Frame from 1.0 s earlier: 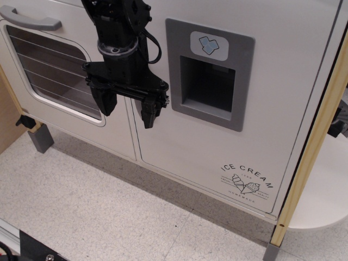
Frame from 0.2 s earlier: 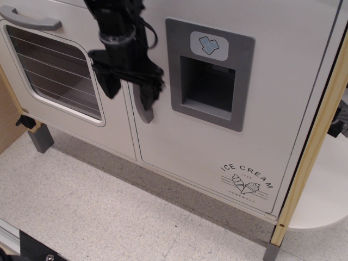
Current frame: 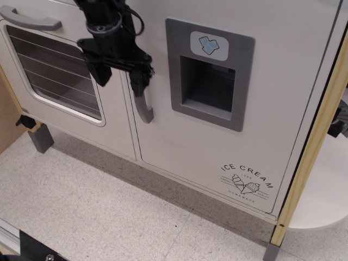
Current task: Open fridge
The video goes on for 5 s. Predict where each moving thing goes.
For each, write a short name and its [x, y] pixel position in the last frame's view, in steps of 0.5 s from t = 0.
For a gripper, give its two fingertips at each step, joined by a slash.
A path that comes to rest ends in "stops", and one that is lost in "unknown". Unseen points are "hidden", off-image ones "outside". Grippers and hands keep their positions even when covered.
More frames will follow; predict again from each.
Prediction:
white toy fridge door: [217, 88] [217, 88] [217, 88] [217, 89] [215, 90] [207, 96] stops
black robot gripper: [103, 86]/[139, 96] [108, 80]/[143, 90] [123, 84]/[148, 94] [127, 91]/[143, 95] [125, 93]/[139, 97] [109, 111]/[127, 116] [66, 113]/[102, 123] [28, 79]/[68, 83] [18, 44]/[65, 40] [14, 16]/[59, 11] [5, 0]/[43, 18]

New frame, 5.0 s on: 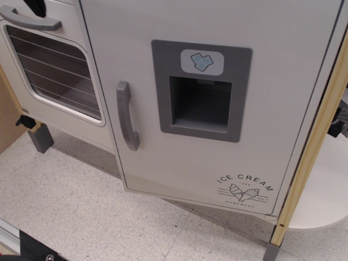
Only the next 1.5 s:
white toy fridge door: [204, 96] [197, 105] [195, 127] [211, 150]
black robot gripper: [5, 0]/[43, 18] [15, 17]/[50, 40] [34, 74]/[83, 68] [39, 101]/[94, 111]

